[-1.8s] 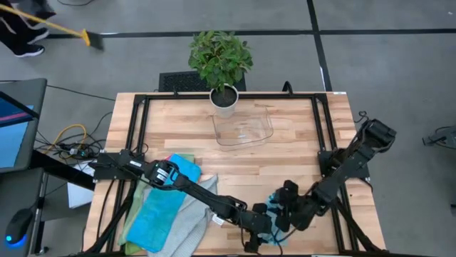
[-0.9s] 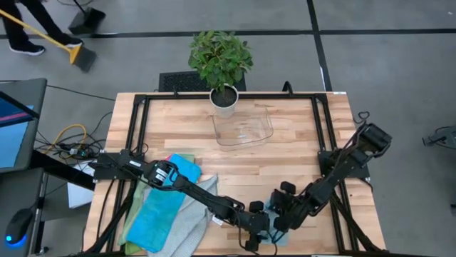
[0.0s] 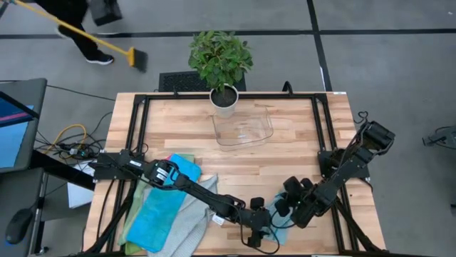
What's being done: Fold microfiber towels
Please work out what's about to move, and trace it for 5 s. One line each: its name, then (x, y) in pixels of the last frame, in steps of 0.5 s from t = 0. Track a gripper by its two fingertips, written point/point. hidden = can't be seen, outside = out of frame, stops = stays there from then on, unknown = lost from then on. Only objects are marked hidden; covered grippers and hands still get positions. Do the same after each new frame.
robot's right gripper: (281, 194)/(283, 193) (286, 191)/(291, 188) (273, 195)/(276, 190) (276, 198)/(278, 192) (278, 199)/(280, 195) (280, 195)/(280, 194) (295, 190)/(297, 189) (285, 192)/(289, 188) (284, 195)/(289, 189) (296, 188)/(297, 188) (285, 194)/(289, 190)

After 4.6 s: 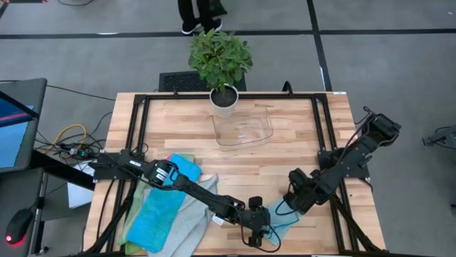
light blue towel: (280, 219) (279, 221) (278, 220) (277, 220) (276, 220) (283, 207) (289, 199) (290, 198) (289, 198) (288, 200) (286, 202)
robot's left gripper: (267, 221)/(267, 233) (267, 221)/(267, 234) (267, 222)/(267, 234) (267, 222)/(267, 234) (273, 217)/(272, 228) (268, 228)/(267, 240) (278, 218)/(278, 230) (278, 216)/(278, 228) (275, 217)/(276, 228) (273, 218)/(273, 229) (278, 217)/(277, 227)
robot's right gripper: (296, 189)/(297, 189) (284, 196)/(289, 191) (289, 193)/(290, 193) (294, 192)/(296, 191) (284, 207)/(286, 205) (298, 184)/(301, 183) (294, 193)/(296, 192) (305, 197)/(307, 196) (301, 183)/(303, 182) (299, 204)/(300, 203) (300, 184)/(301, 183)

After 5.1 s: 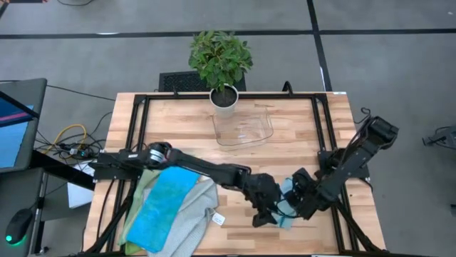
light blue towel: (286, 203) (287, 203) (290, 172) stops
turquoise towel: (163, 203) (163, 203) (163, 203) (163, 203) (163, 203) (163, 203) (163, 203) (163, 203) (164, 203) (171, 199) (180, 193)
gray towel: (185, 218) (185, 218) (185, 218) (185, 218) (185, 218) (185, 218) (185, 218) (185, 218) (185, 218) (188, 217) (194, 214)
pale green towel: (153, 196) (153, 196) (153, 196) (153, 196) (153, 196) (153, 196) (153, 196) (153, 196) (153, 196) (158, 194) (164, 190)
robot's left gripper: (279, 211)/(278, 222) (255, 200)/(251, 213) (221, 187)/(220, 202) (186, 195)/(189, 210) (159, 207)/(167, 218) (135, 199)/(147, 205) (133, 216)/(143, 223) (135, 214)/(143, 219) (143, 214)/(146, 217) (150, 220)/(150, 220) (188, 203)/(188, 203)
robot's right gripper: (297, 185)/(298, 184) (289, 210)/(289, 210) (289, 173)/(290, 173) (264, 177)/(267, 174) (241, 196)/(244, 190) (216, 161)/(218, 154) (220, 160)/(222, 153) (221, 167)/(222, 160) (223, 170)/(224, 163) (224, 171)/(225, 164) (234, 197)/(234, 190)

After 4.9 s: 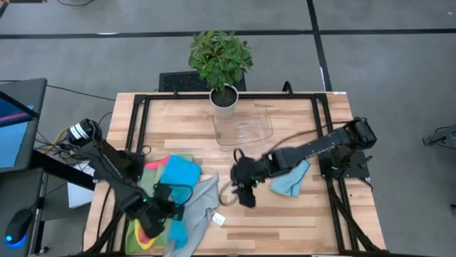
turquoise towel: (177, 196) (192, 181) (203, 170) (202, 170) (202, 170) (202, 170) (202, 170) (203, 171) (210, 178) (223, 185) (230, 187)
gray towel: (192, 216) (204, 208) (213, 201) (213, 201) (213, 201) (213, 201) (213, 201) (213, 201) (214, 203) (215, 208) (215, 212)
pale green towel: (161, 191) (174, 185) (185, 180) (185, 180) (185, 180) (186, 180) (186, 180) (186, 180) (188, 181) (190, 183) (192, 185)
robot's left gripper: (180, 209)/(180, 209) (207, 177)/(207, 177) (211, 170)/(211, 170) (211, 171)/(211, 171) (211, 171)/(212, 171) (211, 170)/(212, 170) (214, 170)/(214, 170) (214, 170)/(215, 170) (215, 175)/(216, 175) (211, 182)/(218, 186) (211, 182)/(218, 187)
robot's right gripper: (233, 193)/(233, 185) (231, 203)/(232, 193) (219, 204)/(219, 191) (213, 202)/(214, 190) (211, 197)/(212, 185) (211, 200)/(213, 188) (209, 193)/(211, 182) (212, 196)/(212, 195) (225, 208)/(225, 208) (243, 227)/(243, 227) (256, 233)/(259, 224)

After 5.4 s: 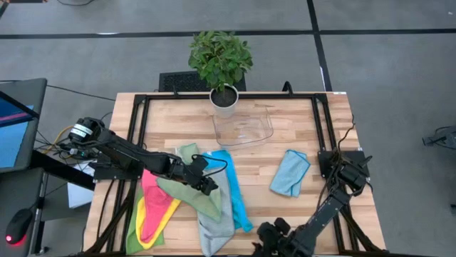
turquoise towel: (231, 187) (231, 187) (231, 187) (238, 194) (255, 210) (264, 217) (267, 219) (267, 219) (267, 219) (269, 204) (266, 162)
gray towel: (215, 212) (215, 212) (215, 212) (218, 215) (223, 221) (227, 222) (229, 221) stops
robot's left gripper: (212, 182)/(218, 187) (212, 181)/(219, 186) (212, 179)/(219, 184) (212, 178)/(219, 182) (229, 173)/(229, 183) (258, 180)/(253, 192) (266, 174)/(261, 184) (260, 173)/(256, 179) (258, 175)/(258, 175) (241, 165)/(241, 165) (232, 132)/(232, 132)
robot's right gripper: (252, 242)/(259, 232) (250, 226)/(257, 217) (244, 225)/(250, 216) (249, 223)/(249, 222) (279, 244)/(279, 244) (297, 250)/(297, 249) (297, 252)/(297, 251) (296, 253)/(296, 253) (296, 254)/(296, 254) (300, 227)/(300, 226) (304, 172)/(304, 172)

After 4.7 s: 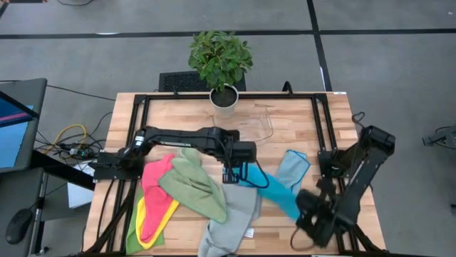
turquoise towel: (266, 186) (266, 146) (252, 160) (252, 169) (252, 179) (250, 188) (248, 195) (245, 196) stops
robot's left gripper: (237, 160)/(237, 160) (226, 122)/(226, 122) (213, 148)/(213, 148) (214, 141)/(214, 141) (207, 179)/(207, 179) (209, 201)/(209, 201) (207, 210)/(207, 210) (205, 213)/(205, 215) (201, 213)/(201, 224) (208, 199)/(210, 209) (225, 201)/(226, 207)
robot's right gripper: (305, 200)/(305, 200) (302, 161)/(302, 161) (297, 162)/(297, 162) (293, 151)/(293, 151) (292, 186)/(292, 186) (292, 204)/(292, 203) (295, 220)/(298, 212) (287, 220)/(291, 209) (275, 219)/(279, 209) (283, 214)/(288, 208) (287, 213)/(288, 212)

